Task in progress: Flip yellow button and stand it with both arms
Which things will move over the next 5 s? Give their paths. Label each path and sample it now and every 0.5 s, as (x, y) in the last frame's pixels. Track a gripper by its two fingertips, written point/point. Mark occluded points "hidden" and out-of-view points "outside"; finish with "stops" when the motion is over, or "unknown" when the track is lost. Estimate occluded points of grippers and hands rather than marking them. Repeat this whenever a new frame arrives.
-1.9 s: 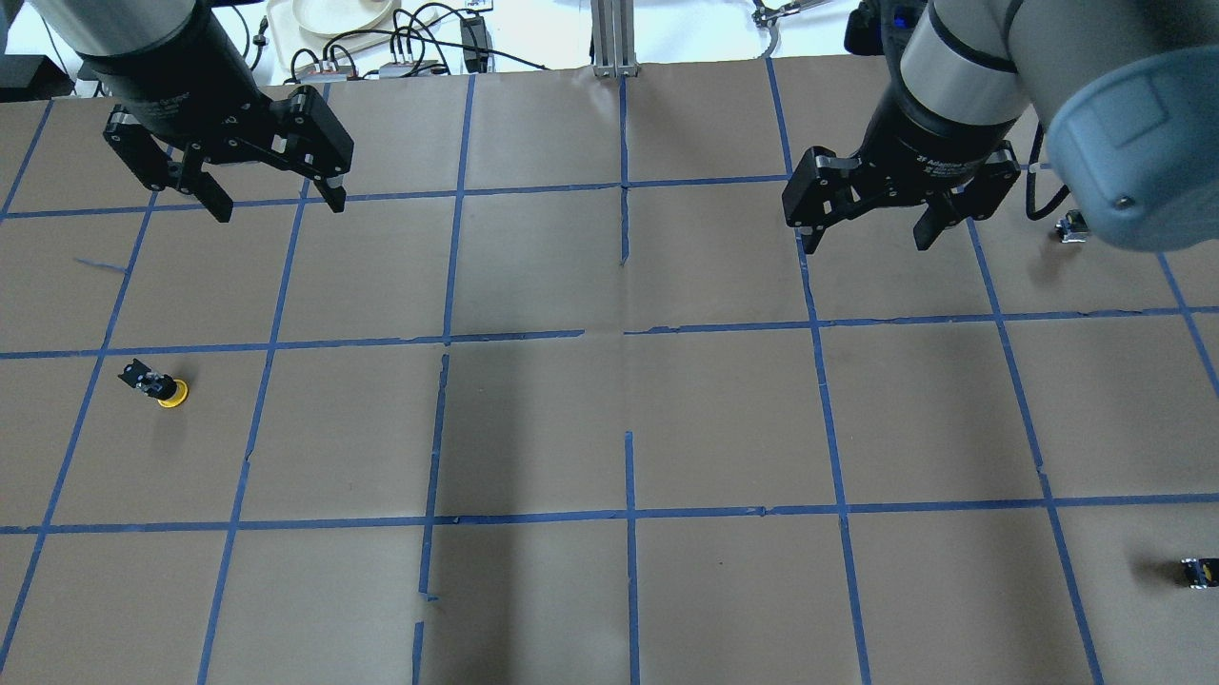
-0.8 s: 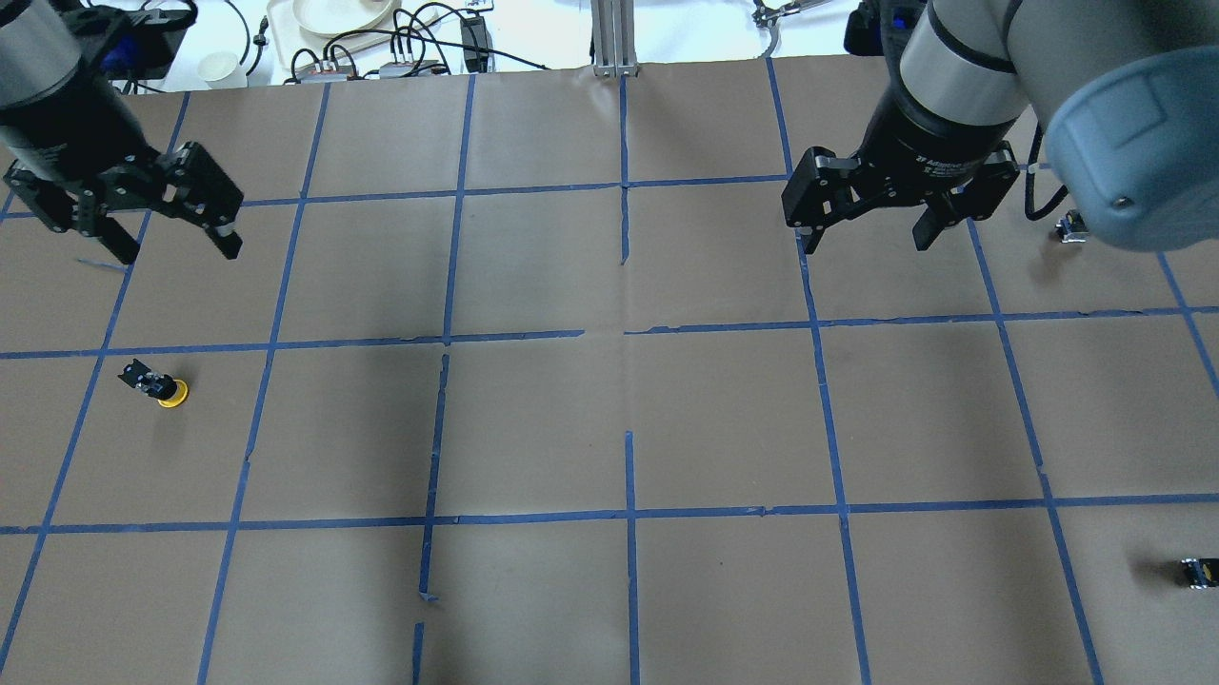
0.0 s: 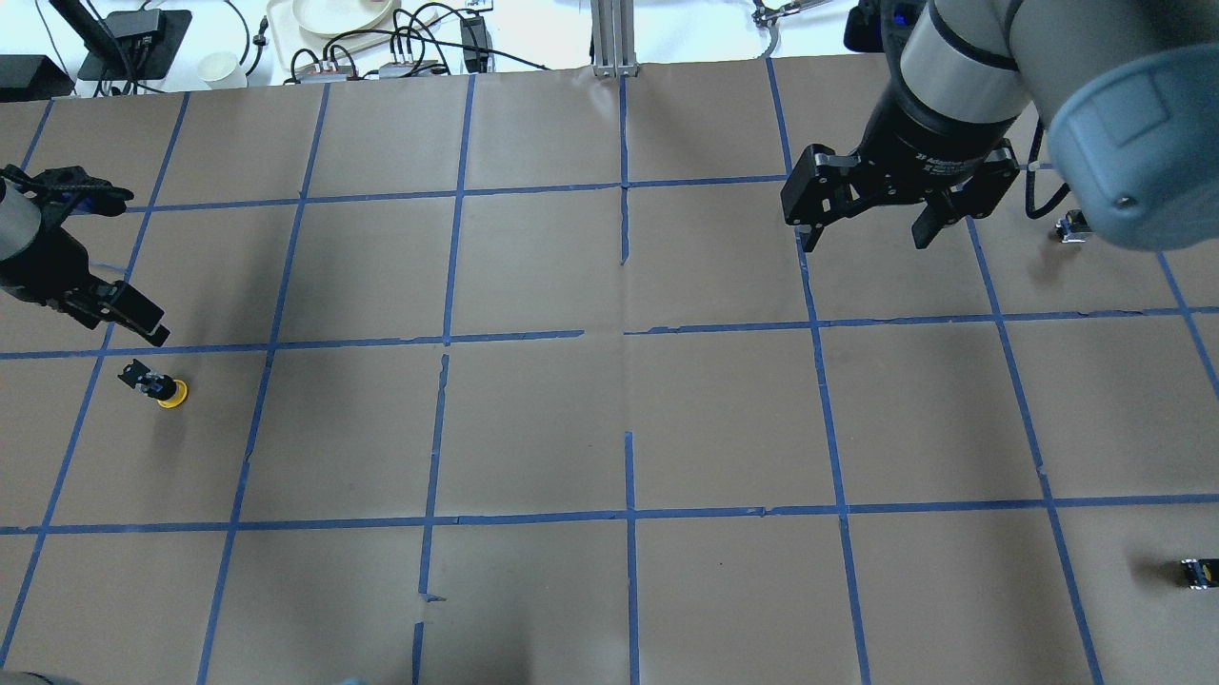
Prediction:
yellow push button: (154, 384) (154, 384) (154, 384) (154, 384) (164, 365) (237, 333) (322, 298) (418, 267) (517, 216) (608, 184) (654, 167)
robot's left gripper: (100, 322)/(162, 337) (99, 328)/(151, 353) (118, 353)/(165, 380) (129, 361)/(166, 384) (143, 353)/(163, 366) (197, 309)/(217, 320) (292, 283)/(313, 288) (406, 262)/(421, 257) (492, 213)/(500, 194) (603, 188)/(608, 157) (636, 172)/(638, 134)
robot's right gripper: (813, 242)/(917, 241) (813, 243)/(917, 241) (812, 244)/(916, 242) (812, 246)/(916, 244) (812, 246)/(916, 244) (812, 245)/(916, 244) (815, 245)/(920, 243) (837, 219)/(940, 228) (793, 182)/(870, 242) (703, 113)/(737, 216) (701, 100)/(728, 216)

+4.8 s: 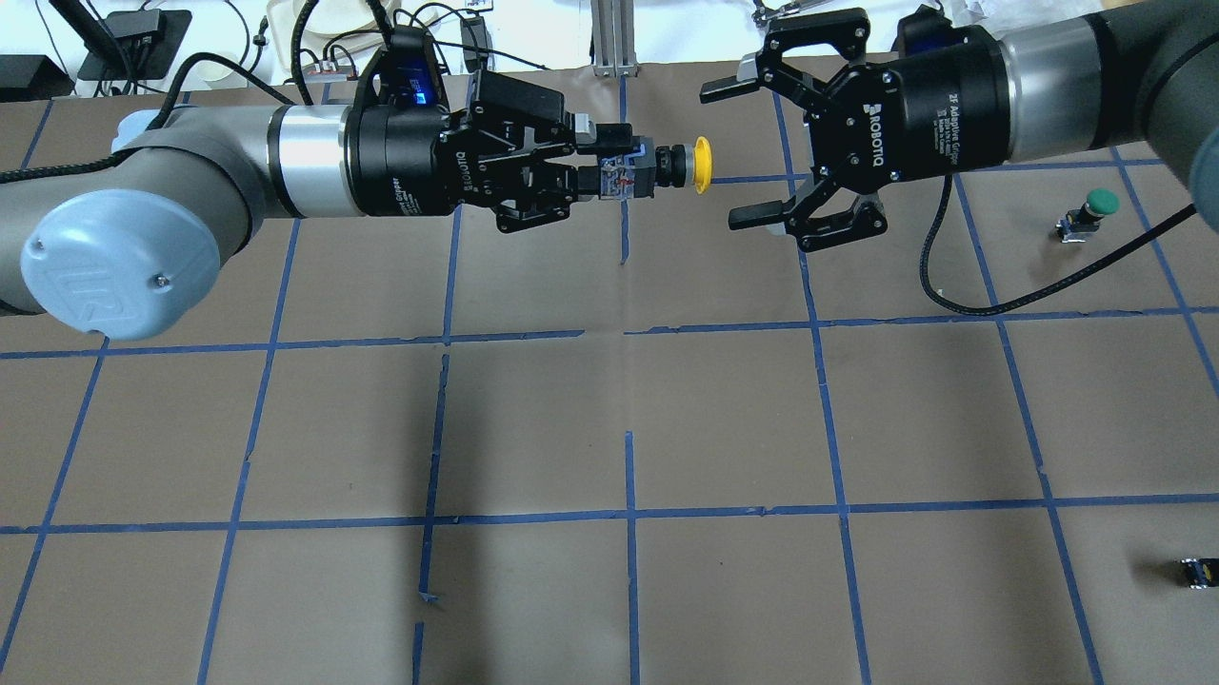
yellow push button: (653, 169) (655, 161) (655, 158) (655, 156) (655, 153) (655, 151) (653, 147) (653, 142) (721, 194) (806, 260) (900, 319)
robot's left gripper: (634, 178)/(637, 142) (637, 165)/(639, 127) (637, 166)/(638, 127) (637, 165)/(638, 126) (636, 163)/(637, 124) (635, 160)/(637, 122) (635, 157)/(636, 119) (618, 171)/(618, 79) (554, 198)/(568, 117) (442, 234)/(487, 190) (343, 237)/(411, 217)
robot's right gripper: (699, 99)/(726, 214) (702, 101)/(727, 218) (697, 102)/(719, 204) (692, 95)/(714, 189) (684, 97)/(705, 187) (682, 108)/(699, 181) (682, 118)/(695, 170) (684, 113)/(697, 164) (710, 124)/(728, 169) (799, 222)/(831, 235) (899, 313)/(930, 300)

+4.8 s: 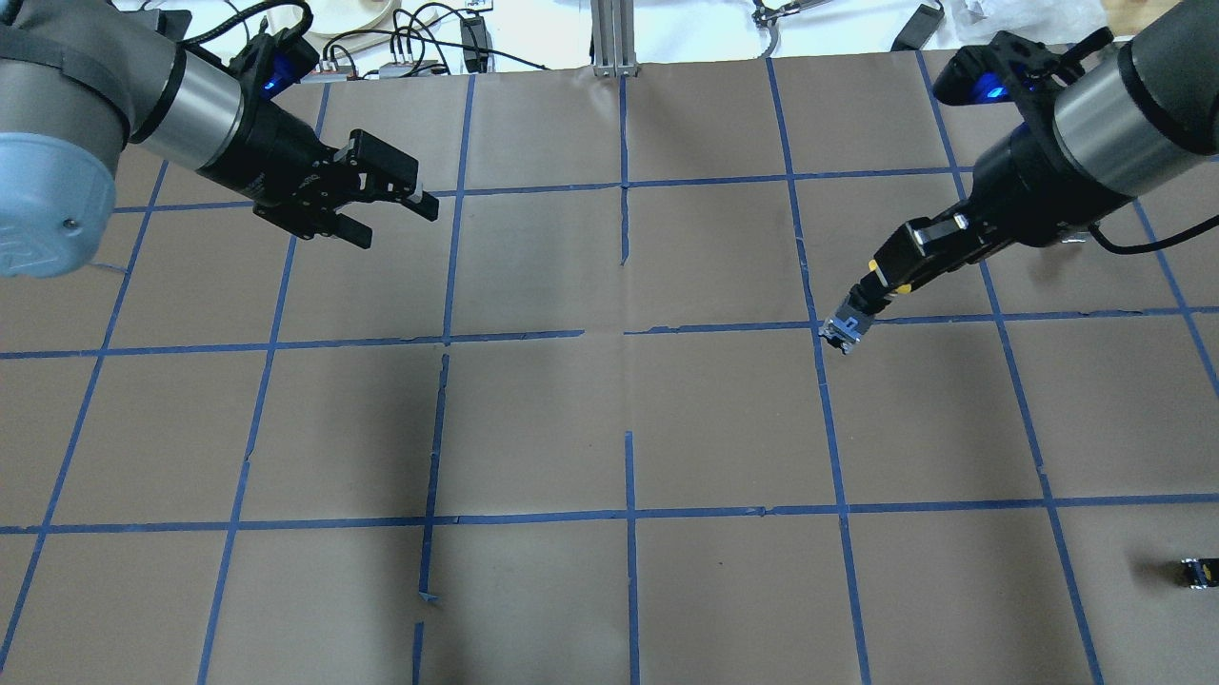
yellow push button: (865, 306) (978, 349) (1067, 376) (1109, 372) (1146, 370) (1160, 380) (1149, 371) (1134, 369) stops
robot's left gripper: (375, 238)/(436, 212) (290, 216)/(373, 214) (294, 203)/(387, 205) (303, 202)/(397, 200) (306, 200)/(402, 192) (309, 196)/(404, 188) stops
robot's right gripper: (871, 288)/(904, 281) (987, 356)/(1012, 336) (1097, 377)/(1108, 347) (1145, 370)/(1132, 337) (1185, 378)/(1156, 351) (1202, 388)/(1177, 362) (1194, 378)/(1171, 351) (1187, 381)/(1160, 347) outside/(1208, 283) outside/(1196, 167) (1166, 189)/(1115, 111)

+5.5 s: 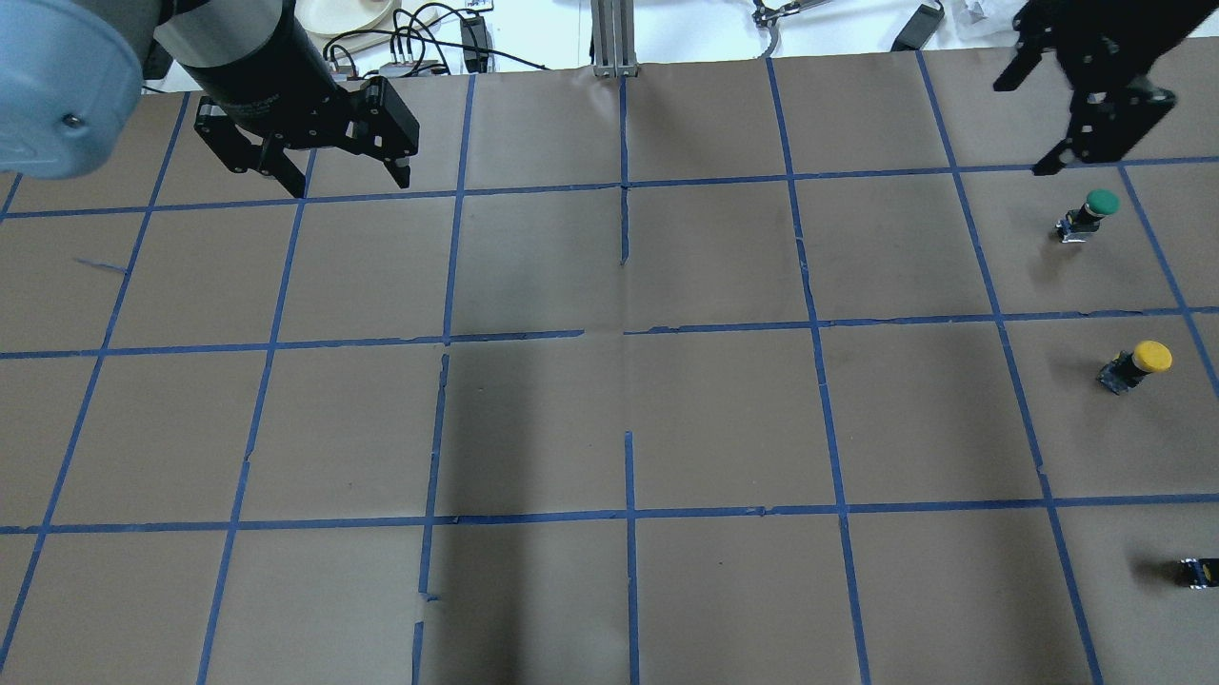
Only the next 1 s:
robot's right gripper: (963, 177)/(941, 100) (827, 204)/(846, 130) (793, 200)/(863, 147)

